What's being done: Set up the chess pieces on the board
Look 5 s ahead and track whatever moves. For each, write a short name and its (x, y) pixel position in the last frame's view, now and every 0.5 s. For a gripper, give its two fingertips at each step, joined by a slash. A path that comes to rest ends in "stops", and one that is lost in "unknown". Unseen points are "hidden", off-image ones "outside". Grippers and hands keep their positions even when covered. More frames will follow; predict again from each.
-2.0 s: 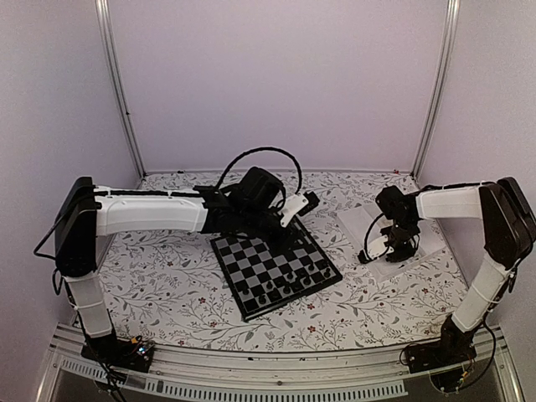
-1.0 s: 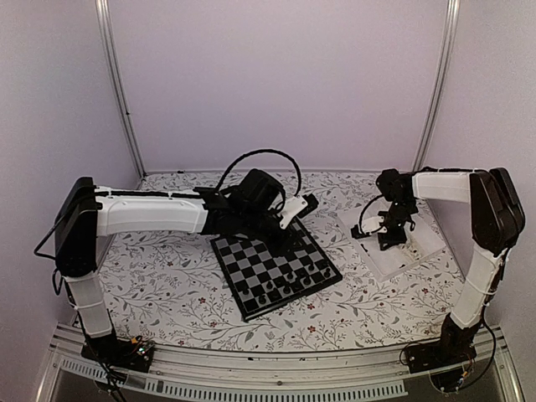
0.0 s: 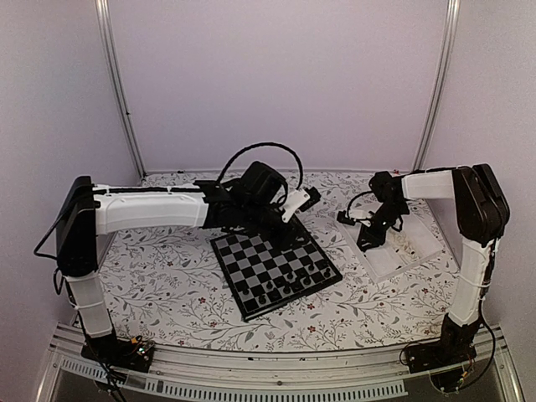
robot's left gripper: (302, 235)/(308, 243) (307, 233)/(313, 240) (307, 234)/(313, 241) (307, 223)/(313, 228) (316, 225)/(322, 228) (248, 182)/(256, 183) (208, 165)/(218, 166) (208, 164)/(217, 166) (209, 165)/(218, 166) (210, 165)/(219, 166) (225, 178)/(233, 180)
robot's right gripper: (359, 250)/(360, 244) (363, 251)/(366, 245) (366, 251)/(368, 247) (372, 232)/(373, 229) (362, 232)/(363, 229) (299, 252)/(298, 248) (253, 300)/(252, 295) (254, 305)/(253, 300) (252, 303)/(251, 298) (249, 302)/(247, 292) (322, 244)/(324, 234)

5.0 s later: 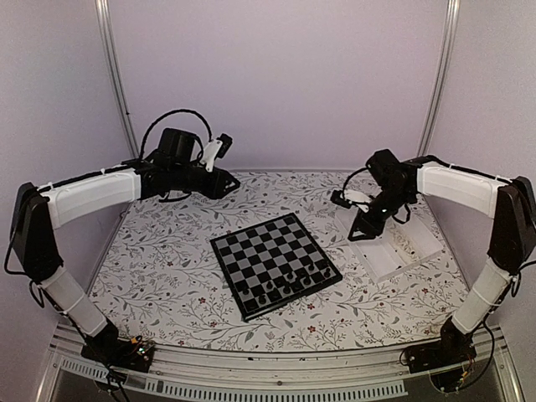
black chess piece: (365, 255) (365, 255) (365, 255) (362, 252) (358, 248) (357, 248) (354, 248) (354, 247) (354, 246) (351, 223) (336, 222)
black chess pawn: (399, 267) (399, 267) (399, 267) (398, 267) (397, 267) (396, 268) (392, 268) (389, 269) stops
robot's left gripper: (232, 182)/(240, 185) (262, 197)/(269, 202) (262, 198)/(269, 203) (264, 199)/(271, 204) (267, 198)/(274, 203) (277, 203)/(283, 208) (278, 205)/(285, 210) (280, 207)/(287, 212) (284, 209)/(291, 214) (308, 217)/(315, 217) (326, 221)/(332, 220)
robot's right gripper: (346, 241)/(350, 232) (388, 262)/(392, 253) (370, 261)/(374, 251) (361, 257)/(362, 252) (361, 249)/(363, 246) (360, 248)/(363, 241) (354, 252)/(358, 246) (349, 254)/(353, 247) (357, 248)/(359, 245) (351, 227)/(352, 223) (339, 226)/(339, 223)

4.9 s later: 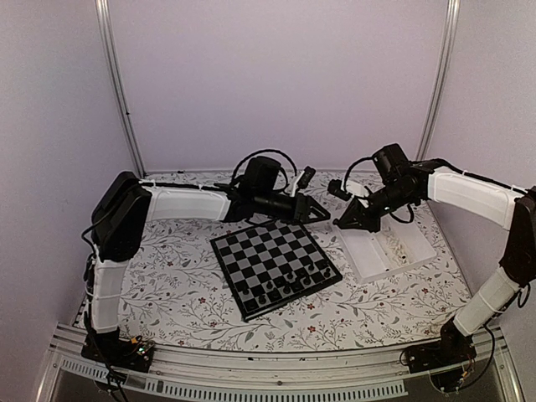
black chess piece: (337, 222) (335, 224) (336, 223) (334, 210) (336, 200) (342, 199) (342, 204) (341, 205) (337, 204) (323, 225) (314, 261)
robot's left gripper: (323, 219)/(329, 217) (330, 225)/(336, 223) (333, 226)/(335, 225) (328, 211)/(329, 211) (330, 199)/(332, 200) (337, 202)/(339, 203) (338, 202)/(340, 204) (339, 205)/(340, 206) (329, 201)/(335, 207) (277, 152)/(286, 159) (254, 158)/(265, 165)
robot's right gripper: (340, 227)/(340, 223) (336, 228)/(337, 224) (337, 230)/(338, 222) (351, 200)/(352, 197) (348, 203)/(342, 209) (346, 202)/(340, 207) (344, 206)/(341, 209) (343, 205)/(341, 207) (344, 203)/(343, 204) (325, 223)/(325, 222) (320, 261)/(320, 259)

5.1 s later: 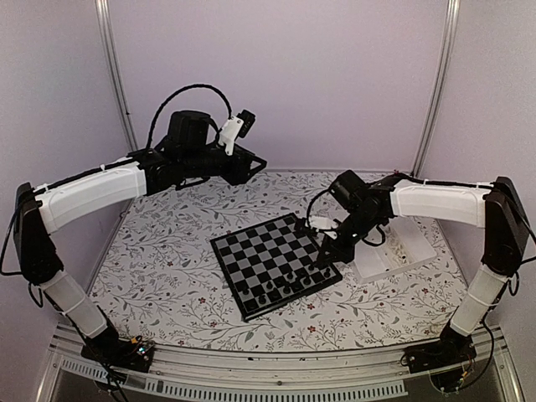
black chess pawn: (387, 270) (387, 270) (387, 270) (387, 270) (387, 270) (387, 270) (387, 270) hidden (377, 269) (376, 268) hidden
robot's left gripper: (253, 157)/(265, 164) (252, 157)/(264, 164) (252, 157)/(264, 164) (253, 157)/(264, 164) (254, 158)/(265, 165) (255, 162)/(266, 169) (279, 184)/(288, 194) (281, 187)/(291, 196) (281, 189)/(291, 197) stops
robot's right gripper: (319, 262)/(320, 260) (319, 275)/(319, 272) (319, 277)/(319, 275) (318, 277)/(318, 274) (317, 278)/(317, 272) (324, 258)/(326, 248) (375, 265)/(378, 257) (370, 276)/(371, 266) (349, 262)/(350, 254) (351, 253)/(352, 248) (357, 273)/(356, 267)

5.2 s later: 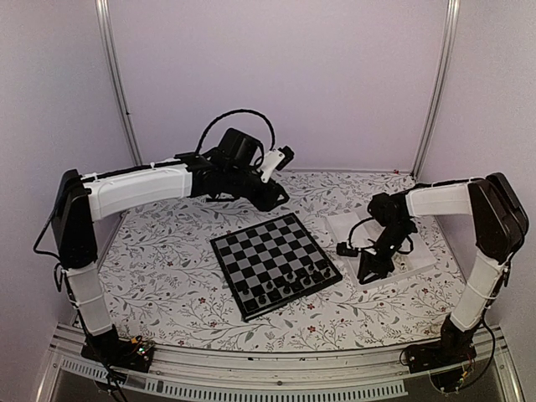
black chess pawn: hidden (384, 277) (384, 277) (384, 277) hidden (372, 283) (367, 276) (364, 272) stops
robot's left gripper: (277, 191)/(287, 200) (253, 158)/(270, 168) (244, 159)/(263, 167) (250, 167)/(265, 175) (246, 170)/(261, 178) (246, 168)/(262, 176) (247, 162)/(263, 168) (247, 160)/(263, 166) (233, 155)/(251, 163) (215, 161)/(233, 162) (219, 149)/(237, 151)
robot's right gripper: (361, 284)/(360, 277) (369, 176)/(380, 153) (369, 239)/(369, 230) (377, 263)/(373, 254) (380, 286)/(373, 276) (345, 287)/(342, 279) (341, 251)/(341, 250) (345, 241)/(347, 236) (342, 207)/(345, 199) (360, 255)/(360, 248) (360, 256)/(358, 249)

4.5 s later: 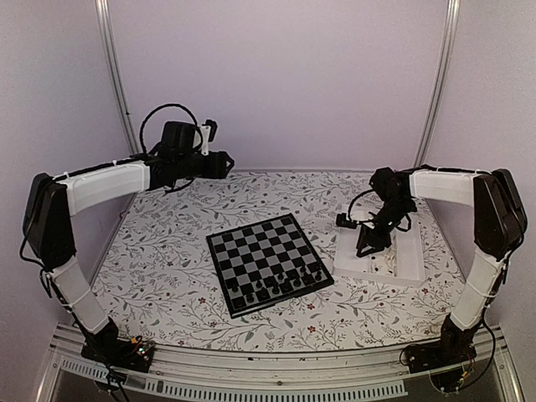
black chess pawn: (364, 272) (364, 272) (364, 272) (364, 272) (364, 273) (363, 273) (362, 271) (352, 247) (332, 236) (282, 253) (251, 269)
robot's left gripper: (215, 163)/(233, 164) (219, 148)/(237, 150) (219, 163)/(236, 167) (215, 163)/(232, 167) (213, 165)/(231, 169) (214, 164)/(231, 168) (215, 165)/(232, 170) (213, 163)/(230, 167) (209, 169)/(225, 170) (187, 172)/(204, 175) (182, 194)/(199, 200)
robot's right gripper: (359, 255)/(359, 248) (359, 255)/(357, 248) (367, 263)/(362, 255) (365, 269)/(360, 262) (368, 277)/(362, 270) (364, 272)/(362, 269) (365, 273)/(363, 270) (355, 246)/(354, 245) (339, 230)/(339, 229) (277, 248)/(277, 246) (248, 263)/(248, 261)

